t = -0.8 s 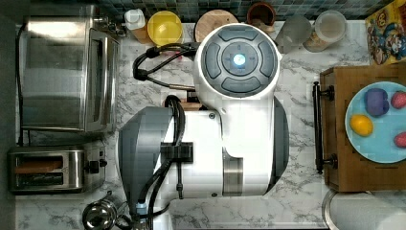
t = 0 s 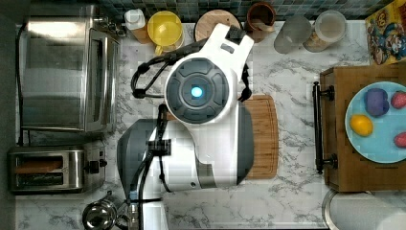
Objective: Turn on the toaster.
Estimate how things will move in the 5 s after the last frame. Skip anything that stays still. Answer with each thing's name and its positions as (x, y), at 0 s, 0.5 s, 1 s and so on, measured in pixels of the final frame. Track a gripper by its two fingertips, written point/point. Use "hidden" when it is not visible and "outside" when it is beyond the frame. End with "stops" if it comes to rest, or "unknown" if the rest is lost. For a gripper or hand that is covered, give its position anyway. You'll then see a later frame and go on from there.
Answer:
gripper: (224, 78)/(217, 80) (209, 99)/(204, 101) (205, 113)/(200, 116) (195, 124)/(189, 125) (167, 138)/(161, 140) (134, 159)/(128, 162) (118, 179)/(113, 180) (101, 169)/(95, 170) (87, 163)/(81, 163) (93, 161)/(87, 161) (100, 167)/(95, 167)

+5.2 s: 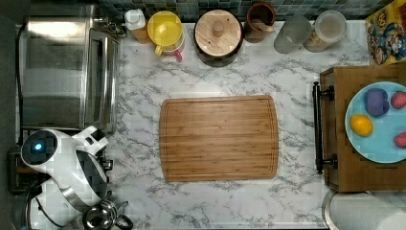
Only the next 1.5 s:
gripper: (102, 168)/(96, 168) (102, 173)/(96, 173) (92, 175)/(87, 175) (98, 165)/(92, 165)

